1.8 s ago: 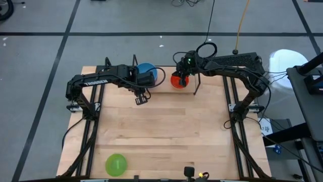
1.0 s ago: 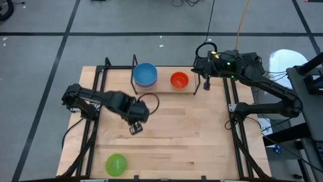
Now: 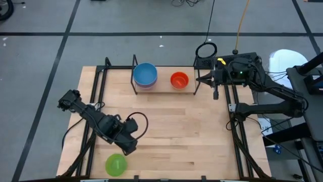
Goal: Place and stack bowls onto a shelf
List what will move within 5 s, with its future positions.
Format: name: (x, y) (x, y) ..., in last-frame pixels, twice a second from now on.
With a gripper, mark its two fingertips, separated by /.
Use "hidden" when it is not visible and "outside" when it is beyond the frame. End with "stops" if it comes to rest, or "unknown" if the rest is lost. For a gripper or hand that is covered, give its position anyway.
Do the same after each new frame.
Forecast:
translucent green bowl: (116, 165) (116, 165) (116, 165) hidden hidden hidden hidden hidden (153, 108) (167, 82) (179, 71)
robot's left gripper: (129, 135)/(129, 137) (125, 153)/(128, 154) (126, 165)/(129, 166) (122, 166)/(125, 167) (124, 167)/(127, 168) (126, 168)/(128, 169) (131, 164)/(131, 164) (141, 143)/(141, 143) (160, 115)/(160, 115) (170, 85)/(170, 85) (185, 80)/(185, 80)
robot's right gripper: (197, 79)/(197, 79) (197, 80)/(197, 80) (197, 80)/(197, 80) (197, 80)/(197, 80) (197, 79)/(197, 79) (197, 79)/(197, 79) (197, 80)/(197, 80) (203, 80)/(203, 80) (213, 83)/(213, 83) (216, 85)/(216, 85) (218, 85)/(218, 85)

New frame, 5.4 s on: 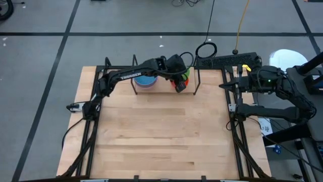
robot's left gripper: (184, 79)/(184, 79) (181, 83)/(181, 83) (180, 82)/(181, 84) (180, 79)/(181, 81) (169, 76)/(170, 78) (162, 74)/(163, 76) (160, 74)/(161, 77) (158, 74)/(159, 77) (146, 73)/(147, 75) (122, 71)/(124, 74) (115, 83)/(116, 86)
robot's right gripper: (218, 86)/(218, 86) (218, 86)/(218, 86) (218, 86)/(218, 86) (212, 86)/(212, 86) (189, 82)/(189, 82) (177, 81)/(177, 81) (177, 80)/(177, 80) (180, 77)/(180, 77) (201, 79)/(201, 79) (209, 84)/(209, 84) (219, 88)/(219, 88)

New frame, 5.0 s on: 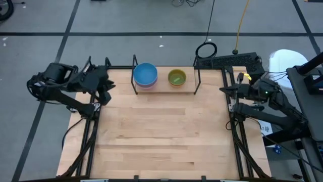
robot's left gripper: (115, 83)/(116, 86) (109, 91)/(109, 92) (103, 93)/(103, 94) (104, 96)/(105, 97) (104, 96)/(104, 97) (104, 92)/(104, 92) (115, 98)/(115, 99) (122, 106)/(122, 107) (124, 114)/(124, 114) (124, 116)/(124, 117) (125, 117)/(125, 118)
robot's right gripper: (219, 88)/(219, 88) (225, 95)/(225, 95) (227, 97)/(227, 97) (226, 99)/(226, 99) (221, 99)/(221, 99) (216, 94)/(216, 94) (211, 93)/(211, 93) (204, 97)/(204, 97) stops

